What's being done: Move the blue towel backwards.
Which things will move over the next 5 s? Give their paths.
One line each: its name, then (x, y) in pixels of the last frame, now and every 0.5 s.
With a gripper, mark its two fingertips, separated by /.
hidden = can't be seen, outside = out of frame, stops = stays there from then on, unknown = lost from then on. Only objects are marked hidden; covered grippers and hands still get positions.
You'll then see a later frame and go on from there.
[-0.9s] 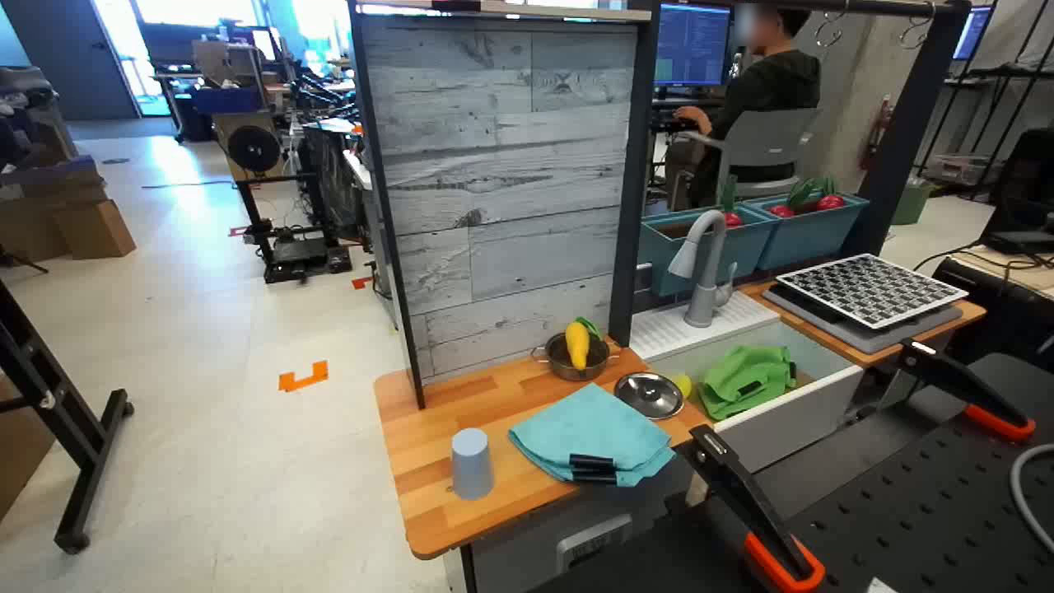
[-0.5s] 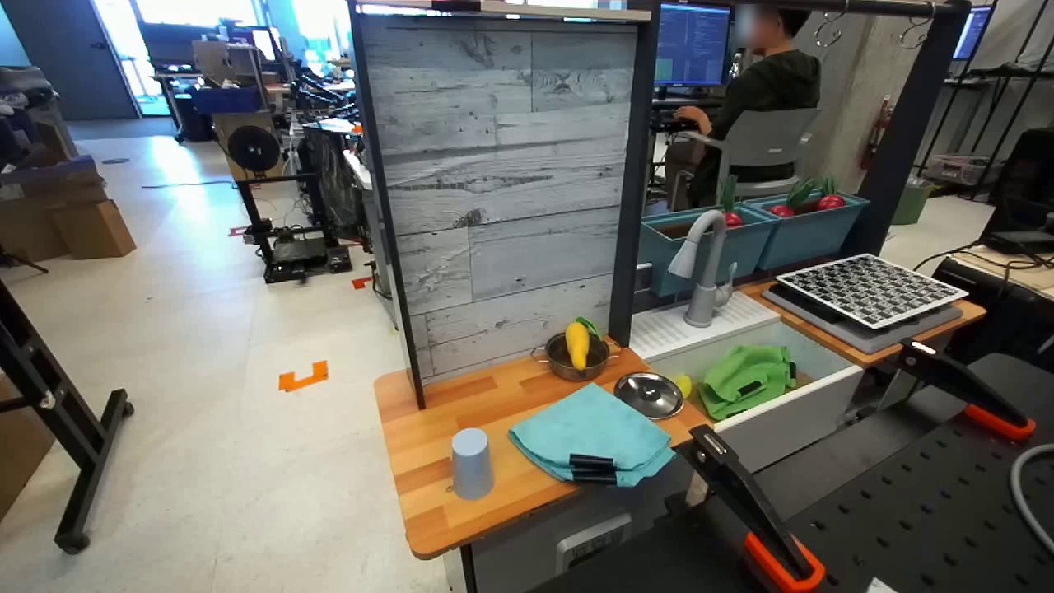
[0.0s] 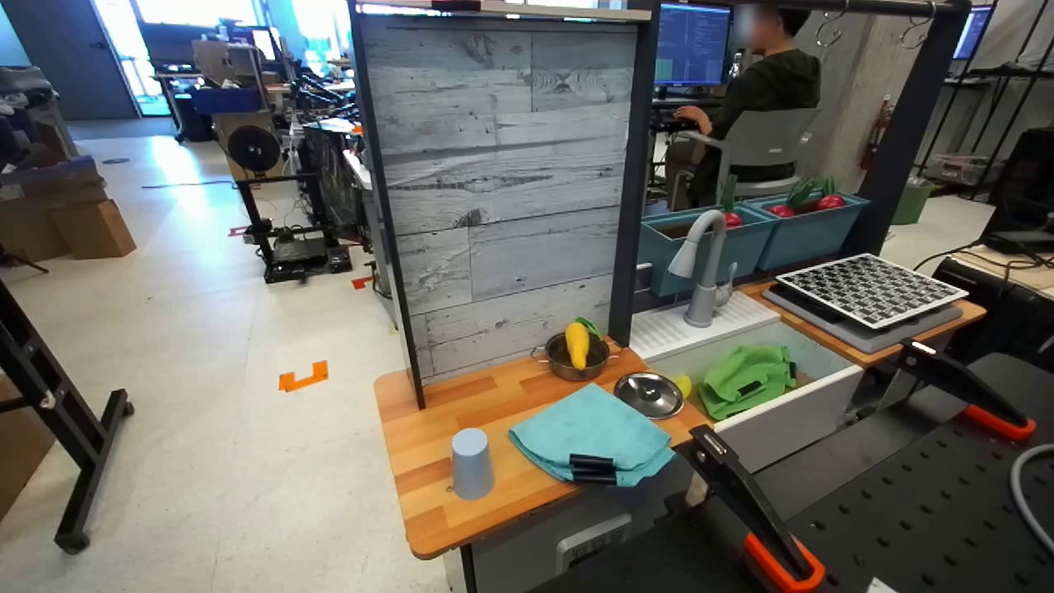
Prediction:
gripper: outside outside (874, 118)/(806, 115) (728, 207)/(662, 205) (672, 249)/(611, 250) (672, 251)/(610, 253) (694, 290)/(632, 301) (699, 353)/(634, 370) (680, 387)/(613, 403) (654, 406)/(591, 421) (623, 419)/(562, 436)

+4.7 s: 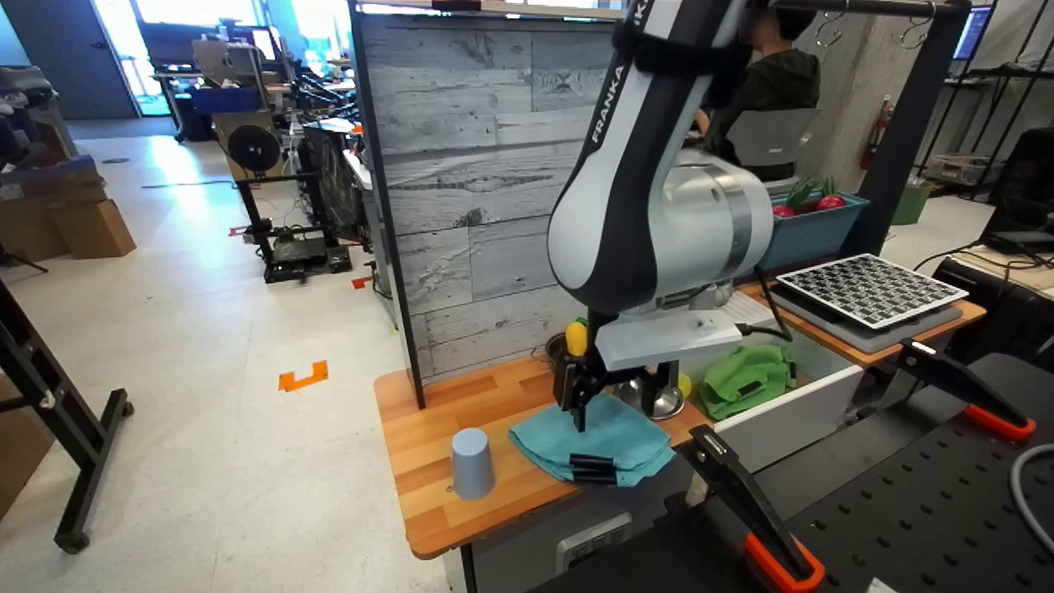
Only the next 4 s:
blue towel with black clip: (591, 437) (586, 434) (582, 432) (561, 427) (530, 420) (509, 410) stops
gripper: (644, 412)/(583, 427) (616, 421)/(555, 438) (604, 422)/(544, 439) (582, 413)/(524, 433) (548, 404)/(491, 427) (525, 392)/(470, 416) (521, 388)/(466, 412) (518, 380)/(463, 408) (527, 345)/(469, 369)

